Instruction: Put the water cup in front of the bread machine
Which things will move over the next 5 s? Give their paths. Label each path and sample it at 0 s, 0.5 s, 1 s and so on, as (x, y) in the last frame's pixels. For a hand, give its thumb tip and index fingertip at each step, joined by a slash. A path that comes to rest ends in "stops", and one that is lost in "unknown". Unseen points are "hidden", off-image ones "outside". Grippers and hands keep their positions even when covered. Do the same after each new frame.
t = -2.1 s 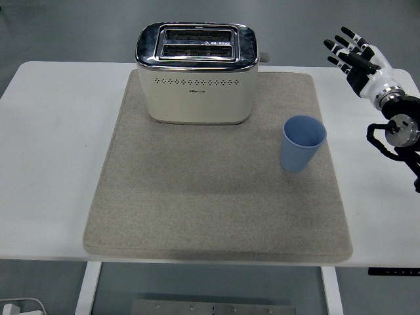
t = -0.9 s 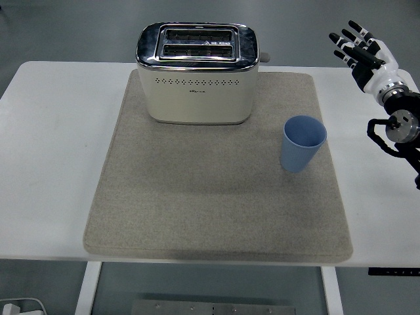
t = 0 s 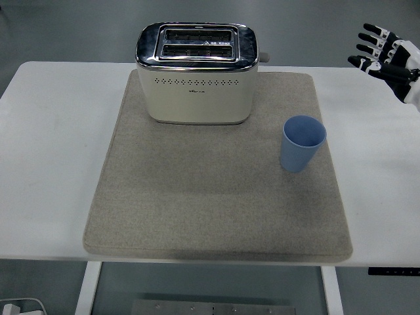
blue plastic cup: (302, 142) (302, 142) (302, 142) (302, 142) (302, 143) (300, 143) (295, 141) (280, 136) (240, 134) (190, 134) (181, 123)
black and white robot hand: (348, 59)/(364, 26) (376, 114)/(385, 71) (356, 164)/(359, 117) (327, 169)/(332, 124) (301, 165)/(308, 122) (286, 160)/(297, 123) (280, 158)/(291, 121) (266, 153)/(277, 117) (225, 150)/(237, 116) (173, 151)/(185, 116) (163, 140)/(175, 105)

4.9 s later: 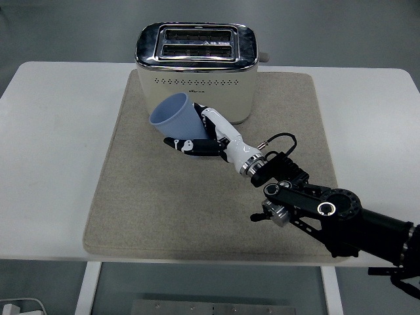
blue plastic cup: (181, 123) (180, 122) (180, 122) (180, 122) (180, 122) (181, 123) (183, 124) (183, 127) (183, 138) (178, 142) (179, 145)
black and white robot hand: (163, 140)/(175, 105) (162, 140)/(174, 104) (161, 139)/(173, 104) (162, 139)/(173, 104) (162, 140)/(173, 104) (163, 140)/(174, 105) (167, 142)/(178, 105) (167, 142)/(178, 103) (167, 142)/(176, 100) (169, 140)/(176, 97) (189, 131)/(196, 86)

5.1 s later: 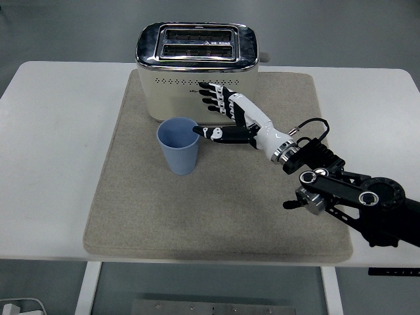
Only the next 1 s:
black and white robot hand: (193, 129)/(199, 84) (251, 99)/(260, 57) (286, 74)/(305, 48)

